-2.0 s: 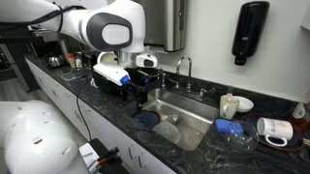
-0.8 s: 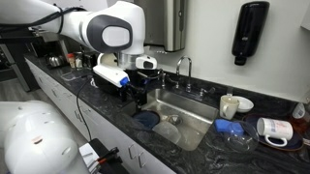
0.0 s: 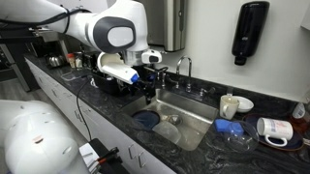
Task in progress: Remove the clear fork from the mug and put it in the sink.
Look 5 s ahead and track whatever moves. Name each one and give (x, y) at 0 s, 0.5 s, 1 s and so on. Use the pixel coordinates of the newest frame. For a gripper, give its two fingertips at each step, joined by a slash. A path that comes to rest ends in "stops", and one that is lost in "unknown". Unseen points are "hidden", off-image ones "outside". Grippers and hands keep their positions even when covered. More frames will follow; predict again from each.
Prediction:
gripper: (148, 103)/(134, 96) (168, 92)/(152, 89) (177, 89)/(162, 86) (182, 84)/(169, 79) (197, 86)/(185, 81) (217, 87)/(201, 84) (230, 86)/(213, 83) (240, 92)/(222, 89) (238, 93)/(221, 90) (236, 94)/(224, 92) (229, 94)/(226, 93)

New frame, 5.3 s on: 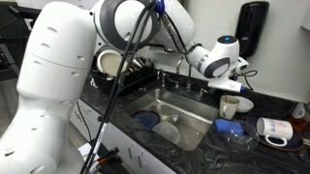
clear plastic fork: (226, 101) (234, 100) (233, 95) (230, 89) (217, 83) (200, 97) (187, 111) (186, 120) (186, 131) (186, 139) (186, 142)
gripper: (227, 93)/(226, 93) (236, 89)/(236, 89) (239, 84)/(238, 84) (236, 75)/(235, 74) (223, 71)/(222, 71) (205, 87)/(204, 87) (190, 99)/(190, 98) (187, 108)/(187, 107) (186, 120)/(186, 120) (191, 130)/(187, 128) (200, 124)/(188, 119)

